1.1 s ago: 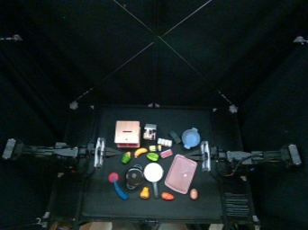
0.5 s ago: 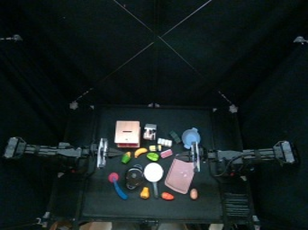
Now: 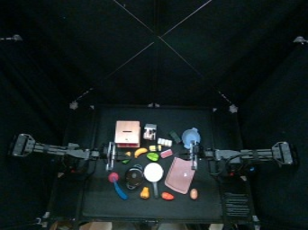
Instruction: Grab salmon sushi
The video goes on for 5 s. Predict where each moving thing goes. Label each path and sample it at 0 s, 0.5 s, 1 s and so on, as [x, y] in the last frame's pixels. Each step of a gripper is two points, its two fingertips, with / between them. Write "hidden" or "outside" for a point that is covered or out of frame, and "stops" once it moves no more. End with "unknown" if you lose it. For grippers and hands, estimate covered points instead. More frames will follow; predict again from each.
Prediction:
right gripper: [174, 155]/[174, 156] [175, 156]/[175, 157] [175, 157]/[175, 158] [175, 156]/[175, 157] [176, 156]/[176, 157] [175, 154]/[175, 156] [173, 151]/[173, 156] [171, 148]/[172, 157] [169, 147]/[170, 158] [165, 147]/[165, 158] [160, 148]/[160, 158]

